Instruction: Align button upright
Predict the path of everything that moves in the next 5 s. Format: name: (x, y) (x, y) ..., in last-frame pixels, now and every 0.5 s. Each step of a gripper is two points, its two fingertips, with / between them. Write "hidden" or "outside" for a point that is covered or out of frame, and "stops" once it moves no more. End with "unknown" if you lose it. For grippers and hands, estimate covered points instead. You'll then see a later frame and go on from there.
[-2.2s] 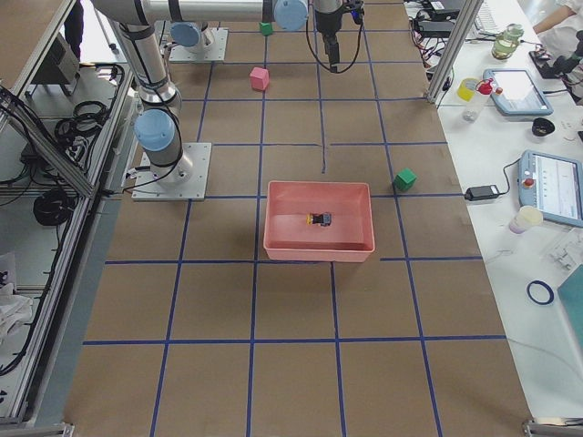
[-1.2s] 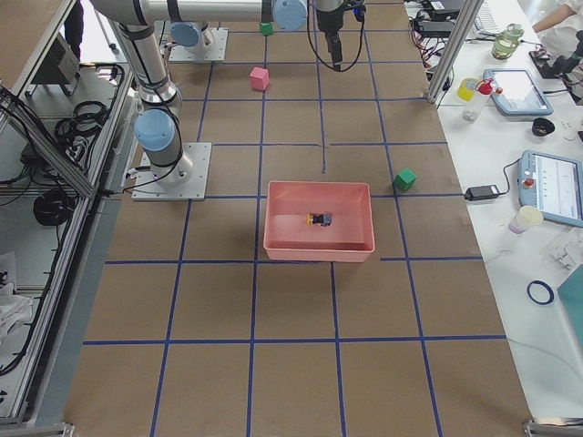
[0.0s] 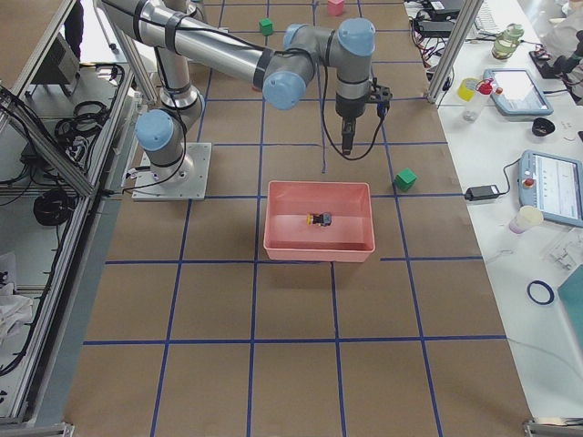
yellow-capped black push button: (319, 219) (319, 219) (319, 219) (319, 219) (319, 219) (319, 219) (319, 219) (319, 219) (320, 219) (321, 219) (328, 206)
robot's right gripper: (349, 127)/(347, 148) (339, 173)/(338, 196) (326, 197)/(326, 220) (323, 200)/(325, 223) (322, 201)/(324, 223) (321, 203)/(323, 226) (324, 206)/(326, 229) (324, 207)/(326, 229) (323, 211)/(324, 228) (323, 214)/(325, 223) (327, 206)/(328, 215)

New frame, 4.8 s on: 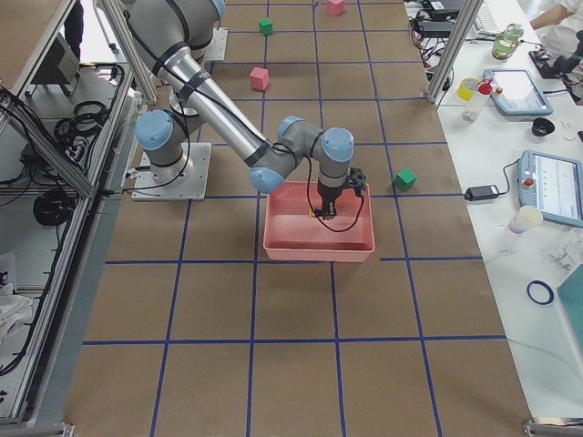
yellow-capped black push button: (322, 213) (338, 195) (350, 159) (347, 128) (340, 100) (329, 85) (322, 88) (316, 94) stops
robot's left gripper: outside outside outside outside outside outside/(293, 0) outside/(285, 3) outside/(276, 8) (272, 6)/(271, 16) (276, 25)/(275, 35) (275, 38)/(275, 49)
robot's right gripper: (325, 209)/(326, 218) (338, 194)/(339, 204) (356, 152)/(359, 162) (353, 115)/(355, 123) (342, 86)/(344, 94) (328, 78)/(331, 84) (323, 82)/(325, 89) (317, 87)/(319, 94) (322, 75)/(327, 89) (329, 65)/(335, 83) (327, 46)/(333, 64)

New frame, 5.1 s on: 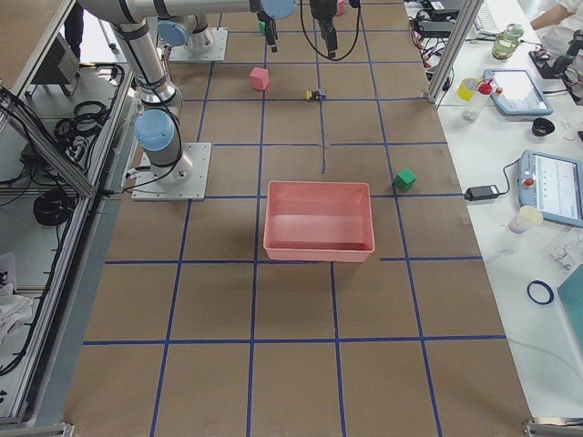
robot's left gripper: (276, 40)/(275, 51) (280, 51)/(280, 61) (281, 56)/(284, 68) (284, 66)/(288, 78) (287, 75)/(290, 88) (293, 80)/(297, 93) (298, 86)/(301, 99) (304, 87)/(303, 102) (308, 85)/(307, 100) (306, 90)/(306, 103) (307, 92)/(308, 102)
robot's right gripper: (326, 42)/(333, 60) (326, 37)/(332, 56) (326, 40)/(331, 60) (327, 42)/(332, 62) (328, 48)/(332, 68) (326, 48)/(330, 68) (324, 51)/(327, 71) (323, 53)/(326, 72) (319, 45)/(323, 64) (318, 45)/(321, 61) (316, 43)/(318, 60)

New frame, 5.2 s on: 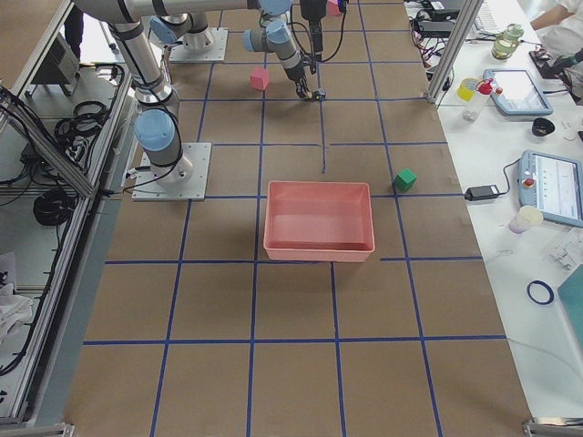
yellow-capped black push button: (315, 95) (315, 91) (315, 87) (309, 79) (297, 69) (291, 68) (289, 74) (290, 77) (292, 80) (294, 83) (295, 84)
robot's left gripper: (307, 93)/(307, 102) (309, 93)/(309, 99) (308, 84)/(308, 91) (300, 73)/(300, 80) (292, 62)/(293, 68) (282, 67)/(286, 72) (282, 72)/(288, 75) (284, 75)/(291, 77) (287, 78)/(294, 79) (290, 79)/(297, 81) (291, 80)/(299, 81)

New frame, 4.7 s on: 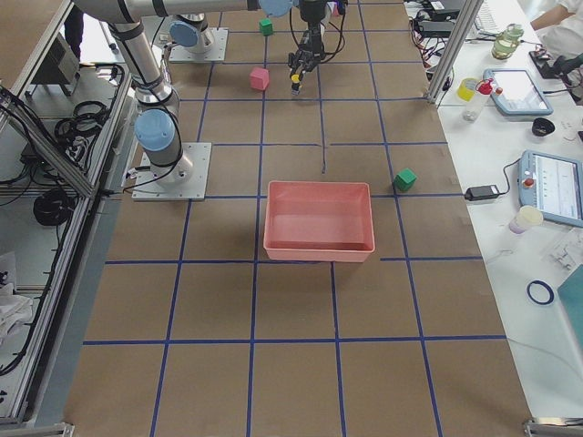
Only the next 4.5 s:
robot's left gripper: (291, 79)/(298, 81) (291, 80)/(299, 82) (291, 81)/(299, 83) (291, 82)/(299, 84) (288, 79)/(303, 82) (299, 60)/(316, 65) (306, 34)/(322, 39) outside/(320, 8) outside outside

